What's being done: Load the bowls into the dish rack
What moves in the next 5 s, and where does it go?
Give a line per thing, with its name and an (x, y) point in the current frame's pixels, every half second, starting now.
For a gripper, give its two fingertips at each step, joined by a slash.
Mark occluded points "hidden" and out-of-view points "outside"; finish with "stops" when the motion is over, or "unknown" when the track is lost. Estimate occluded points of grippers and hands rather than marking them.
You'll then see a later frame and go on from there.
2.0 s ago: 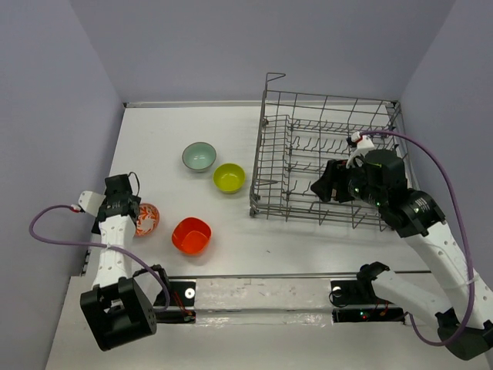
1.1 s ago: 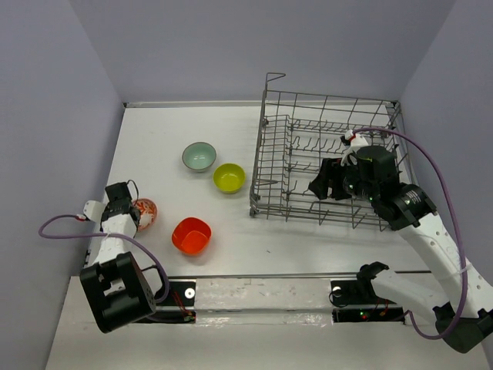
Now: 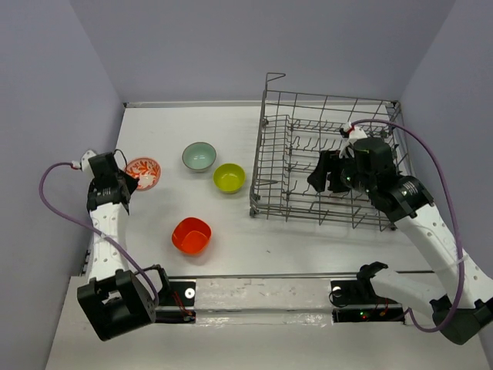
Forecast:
orange patterned bowl: (143, 173) (196, 144) (251, 143) (277, 146) (290, 147) (293, 151) (294, 154) (317, 136) (318, 139) (308, 154) (314, 165)
robot's left gripper: (131, 183)/(131, 183) (172, 140)/(173, 140) (237, 138)/(238, 138) (260, 138)/(261, 138) (269, 141)/(270, 142) (274, 143)/(275, 143) (270, 139)/(289, 140) (225, 135)/(252, 134) (172, 163)/(197, 159) (165, 174)/(190, 170) (170, 174)/(195, 171)
robot's right gripper: (307, 179)/(324, 177) (299, 156)/(315, 155) (295, 146)/(311, 145) (295, 147)/(311, 146) (294, 148)/(305, 148) (299, 148)/(300, 148) (302, 151)/(302, 151) (336, 137)/(336, 137) (341, 128)/(341, 128) (326, 143)/(326, 143) (335, 155)/(335, 155)

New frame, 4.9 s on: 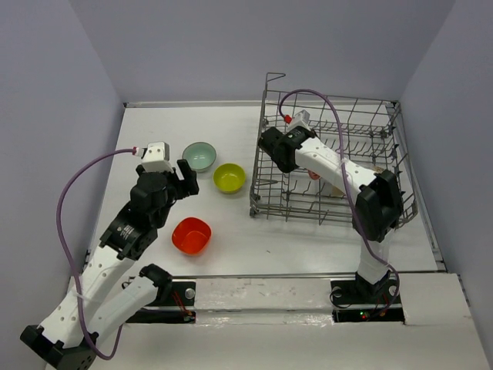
orange patterned bowl: (314, 164) (315, 167) (314, 162) (316, 160) (318, 159) (320, 160) (322, 160) (323, 165) (326, 170) (326, 172) (328, 175)
grey wire dish rack: (331, 160) (331, 160) (331, 160) (331, 160) (331, 160) (334, 160) (338, 162) (344, 164) (351, 164) stops
beige bowl: (342, 180) (342, 180) (342, 180) (342, 180) (342, 180) (344, 181) (349, 184) (355, 185) hidden hidden hidden
beige bowl: (381, 184) (381, 184) (381, 184) (381, 184) (381, 184) (383, 185) (389, 186) (394, 186) (401, 185) stops
robot's left gripper: (169, 174)/(194, 171) (176, 174)/(200, 173) (198, 176)/(218, 176) (226, 182)/(242, 182) (246, 193)/(259, 193) (253, 196)/(261, 196) (262, 206)/(270, 206) (268, 208)/(276, 209) (278, 207)/(286, 208) (279, 200)/(294, 203) (273, 194)/(288, 198)
robot's right gripper: (334, 154)/(334, 154) (335, 158)/(335, 158) (334, 153)/(334, 153) (336, 151)/(336, 151) (338, 150)/(338, 150) (343, 149)/(343, 149) (344, 152)/(344, 152) (345, 156)/(345, 156) (346, 161)/(346, 161) (346, 162)/(346, 162) (348, 164)/(348, 164)

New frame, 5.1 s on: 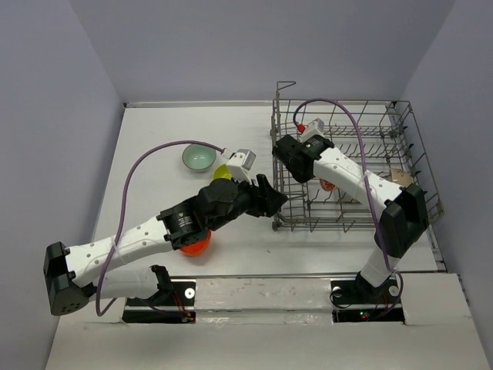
orange patterned bowl: (328, 175) (327, 177) (326, 177) (326, 178) (326, 179) (325, 181) (324, 183) (322, 185) stops
robot's left gripper: (271, 193)/(286, 197) (259, 190)/(274, 193) (249, 189)/(264, 192) (244, 187)/(259, 191) (243, 187)/(259, 191) (241, 187)/(257, 190) (241, 188)/(256, 191) (241, 188)/(256, 191) (230, 184)/(248, 186) (179, 167)/(200, 157) (174, 167)/(191, 156)
robot's right gripper: (348, 165)/(348, 165) (345, 166)/(345, 166) (342, 166)/(344, 165) (338, 165)/(340, 164) (334, 165)/(336, 164) (328, 169)/(333, 166) (326, 170)/(332, 167) (323, 172)/(331, 167) (324, 157)/(341, 154) (321, 148)/(345, 146) (317, 168)/(339, 162)

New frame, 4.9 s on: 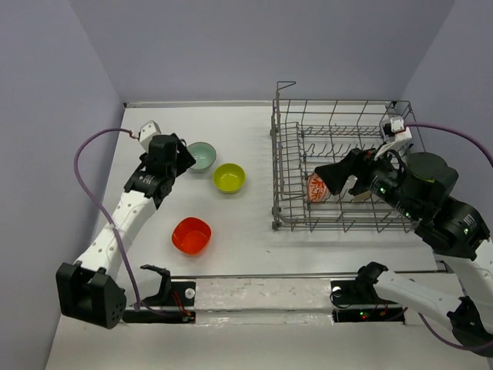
pale green bowl: (199, 156) (199, 156) (201, 156) (201, 156) (203, 157) (204, 151) (237, 141) (272, 150) (284, 154) (289, 151) (306, 132)
robot's left gripper: (172, 166)/(189, 155) (182, 162)/(197, 152) (182, 162)/(195, 153) (182, 163)/(195, 155) (191, 163)/(192, 162) (190, 158)/(190, 158) (215, 138)/(215, 138) (254, 147)/(254, 147) (268, 156)/(268, 156) (271, 148)/(271, 148) (250, 136)/(275, 138)
robot's right gripper: (315, 167)/(336, 161) (319, 172)/(340, 165) (319, 175)/(340, 167) (317, 177)/(338, 170) (314, 178)/(335, 170) (312, 176)/(334, 170) (287, 161)/(311, 156) (286, 149)/(310, 145) (295, 148)/(309, 146) (302, 147)/(304, 147) (325, 129)/(326, 129)

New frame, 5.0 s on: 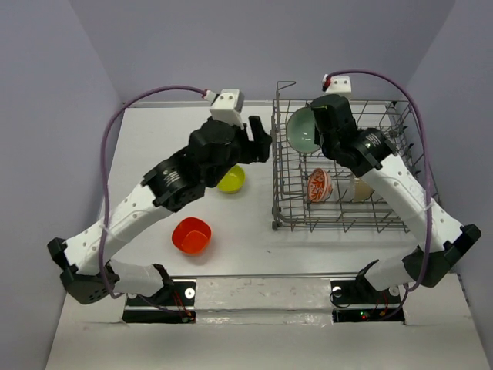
pale green bowl: (307, 130) hidden (356, 109) (361, 118) (363, 122) (365, 126) (365, 128) (364, 130) (360, 135) stops
robot's left gripper: (245, 135)/(269, 137) (191, 164)/(215, 165) (183, 176)/(208, 179) (186, 177)/(211, 181) stops
robot's right gripper: (328, 125)/(330, 125) (372, 94)/(373, 94) (370, 100)/(372, 100) (373, 107)/(374, 107) (378, 115)/(379, 115) (375, 120)/(376, 119) (375, 120)/(376, 120) (373, 123)/(374, 123) (368, 128)/(370, 126) (363, 129)/(372, 123) (361, 124)/(373, 118)

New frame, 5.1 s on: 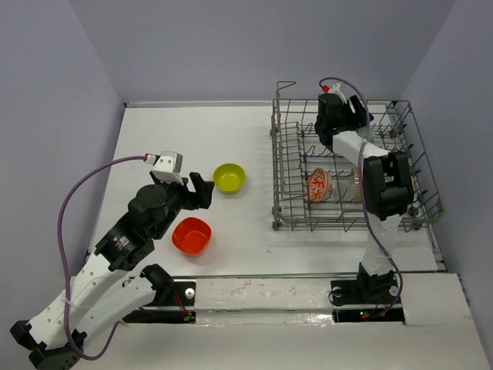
lime yellow bowl: (229, 178) (229, 178) (229, 178) (229, 178) (229, 178) (229, 178) (237, 168) (258, 140) (288, 133) (304, 145) (317, 140)
robot's left gripper: (189, 179)/(214, 182) (185, 177)/(210, 179) (194, 180)/(215, 176) (211, 174)/(228, 170) (210, 179)/(226, 174) (215, 184)/(221, 182) (211, 166)/(211, 166) (240, 139)/(240, 139) (271, 132)/(271, 132) (286, 143)/(286, 143) (297, 137)/(297, 137)
robot's right gripper: (360, 122)/(373, 117) (343, 120)/(360, 117) (338, 116)/(357, 120) (329, 148)/(346, 150) (326, 152)/(343, 153) (326, 152)/(342, 153) (323, 152)/(341, 154) (320, 136)/(336, 137) (321, 136)/(338, 137) (324, 135)/(341, 137) (325, 140)/(335, 141)

